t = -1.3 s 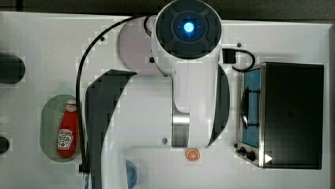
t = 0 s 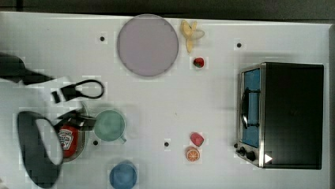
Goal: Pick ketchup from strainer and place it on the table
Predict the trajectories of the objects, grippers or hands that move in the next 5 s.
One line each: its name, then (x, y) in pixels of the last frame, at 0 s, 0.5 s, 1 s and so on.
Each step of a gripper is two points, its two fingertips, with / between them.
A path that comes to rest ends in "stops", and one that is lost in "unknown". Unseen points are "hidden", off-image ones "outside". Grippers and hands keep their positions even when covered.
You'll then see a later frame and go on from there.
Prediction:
red ketchup bottle: (68, 131) (68, 131) (68, 131) (68, 131) (68, 131) (56, 134) (41, 138) hidden hidden hidden hidden
gripper: (88, 120)/(57, 109) (51, 131)/(20, 129) (59, 127)/(31, 127) (74, 131)/(51, 131) (79, 130)/(57, 129) (74, 130)/(59, 129) (50, 142)/(32, 138) (34, 132)/(13, 129) (79, 94)/(59, 88) (150, 84)/(132, 78) (182, 87)/(163, 83)

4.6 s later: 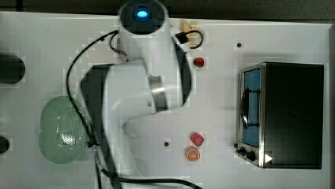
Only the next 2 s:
gripper: (162, 83)/(143, 77) (185, 90)/(167, 86) (181, 109)/(166, 105) (185, 110)/(163, 104) (204, 90)/(178, 79)

